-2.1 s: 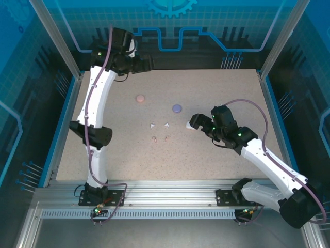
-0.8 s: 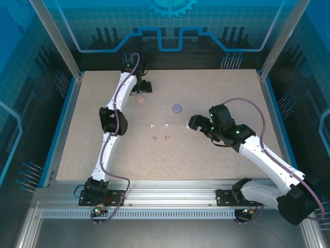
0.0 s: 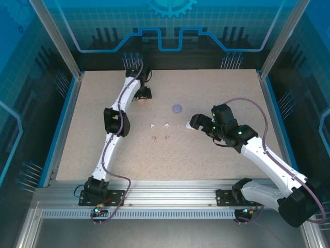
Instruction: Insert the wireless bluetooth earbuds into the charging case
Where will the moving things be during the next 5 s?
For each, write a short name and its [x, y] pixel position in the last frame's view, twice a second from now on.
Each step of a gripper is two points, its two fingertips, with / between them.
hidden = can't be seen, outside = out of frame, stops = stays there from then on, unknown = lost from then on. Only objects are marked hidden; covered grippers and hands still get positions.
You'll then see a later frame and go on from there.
pink round charging case: [141, 98] [142, 98] [144, 98] [160, 106] hidden [171, 115] stops
robot's left gripper: [132, 101]/[145, 99] [136, 100]/[145, 98] [139, 99]/[147, 98] [156, 91]/[164, 91] [186, 113]/[190, 114] [165, 85]/[184, 91] [129, 87]/[150, 93] [112, 113]/[131, 110] [108, 113]/[124, 105] [111, 112]/[126, 104] [112, 113]/[127, 105]
robot's right gripper: [194, 121]/[209, 129] [197, 122]/[212, 130] [198, 122]/[213, 130] [200, 121]/[215, 129] [210, 123]/[225, 132] [210, 126]/[226, 134] [207, 125]/[222, 134] [179, 109]/[194, 116] [163, 110]/[177, 115] [165, 114]/[178, 117] [166, 115]/[177, 118]

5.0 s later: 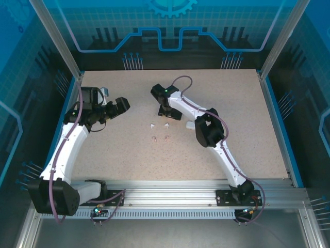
pink round charging case: [171, 115] hidden hidden hidden [182, 154] [182, 154] [182, 153] hidden hidden [180, 151] [184, 152]
robot's left gripper: [112, 114]/[127, 105] [114, 112]/[128, 104] [121, 114]/[135, 106] [130, 117]/[144, 110] [135, 122]/[149, 115] [136, 128]/[149, 119] [136, 125]/[149, 116] [138, 123]/[150, 114] [138, 124]/[151, 116] [139, 125]/[151, 116] [140, 126]/[153, 118]
robot's right gripper: [166, 115]/[177, 118] [166, 115]/[174, 116] [168, 114]/[176, 114] [181, 146]/[189, 143] [179, 155]/[186, 151] [174, 153]/[186, 148] [180, 148]/[195, 155] [179, 150]/[190, 163] [175, 147]/[185, 159] [178, 146]/[184, 151] [180, 151]/[190, 152]

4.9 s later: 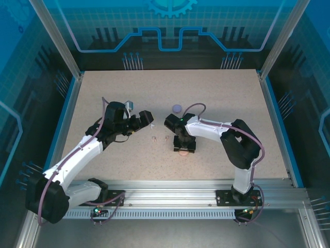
pink round charging case: [184, 152] [184, 152] [185, 153] [187, 149] [190, 144] [187, 132] [180, 128] [178, 126] [177, 126] [177, 125] [178, 120]
robot's left gripper: [139, 126]/[152, 118] [142, 126]/[155, 119] [143, 127]/[156, 120] [144, 127]/[158, 120] [150, 131]/[161, 126] [161, 134]/[170, 134] [171, 133]/[177, 134] [174, 128]/[179, 128] [175, 126]/[178, 126] [176, 125]/[178, 125] [177, 119]/[178, 119]
robot's right gripper: [180, 151]/[189, 152] [179, 152]/[191, 154] [179, 151]/[190, 156] [181, 151]/[190, 154] [187, 146]/[194, 150] [184, 127]/[189, 133] [178, 122]/[182, 129] [174, 123]/[179, 129] [174, 122]/[178, 129] [173, 118]/[181, 129] [191, 120]/[200, 125]

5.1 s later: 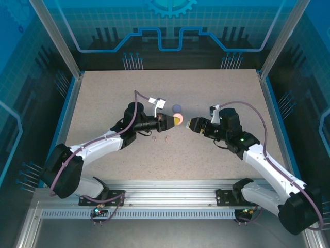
robot's right gripper: [190, 123]/[199, 126] [183, 121]/[190, 122] [188, 125]/[194, 127] [188, 119]/[194, 120] [180, 118]/[186, 119] [184, 122]/[190, 124] [187, 122]/[192, 122] [181, 122]/[185, 122] [181, 120]/[185, 120] [181, 120]/[183, 119] [181, 119]/[181, 119]

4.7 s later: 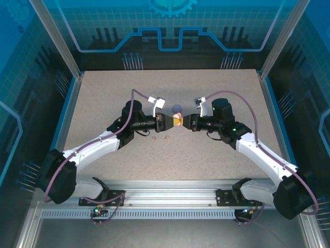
pink round charging case: [177, 119] [177, 119] [180, 115] [181, 112] [178, 116] [176, 118] [176, 118] [174, 117] [161, 109] [142, 95] [134, 90]
robot's left gripper: [177, 120]/[178, 121] [177, 119]/[178, 120] [170, 117]/[177, 120] [169, 112]/[176, 117] [172, 117]/[176, 122] [174, 121]/[176, 123] [175, 121]/[177, 122] [176, 120]/[177, 121] [160, 114]/[162, 115] [140, 95]/[143, 96] [136, 92]/[139, 93]
robot's right gripper: [181, 120]/[182, 120] [182, 118]/[182, 118] [187, 116]/[187, 116] [186, 111]/[186, 111] [182, 115]/[182, 115] [180, 117]/[180, 117] [180, 116]/[180, 116] [181, 114]/[184, 111] [183, 112]/[192, 109] [160, 135]/[168, 133] [151, 135]/[159, 133]

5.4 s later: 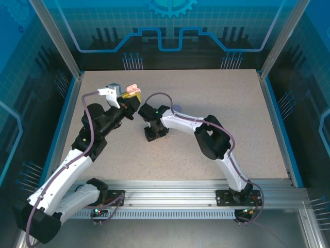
pink round charging case: [134, 90] [134, 91] [134, 91] [134, 91] [137, 93] [148, 99] [156, 102] stops
pink earbud: [154, 139] [154, 139] [155, 139] [156, 140] hidden hidden [166, 92] [159, 96] hidden hidden hidden
robot's left gripper: [135, 93]/[139, 93] [135, 93]/[138, 93] [135, 93]/[138, 94] [136, 94]/[138, 94] [137, 95]/[140, 96] [150, 102]/[153, 105] [157, 103]/[160, 106] stops
robot's right gripper: [151, 139]/[158, 136] [152, 139]/[157, 137] [154, 138]/[155, 137] [156, 136]/[157, 135] [167, 117]/[168, 116] [176, 88]/[177, 88] [169, 87]/[170, 87] [162, 93]/[163, 92] [156, 96]/[157, 96] [157, 98]/[157, 98] [156, 100]/[157, 99]

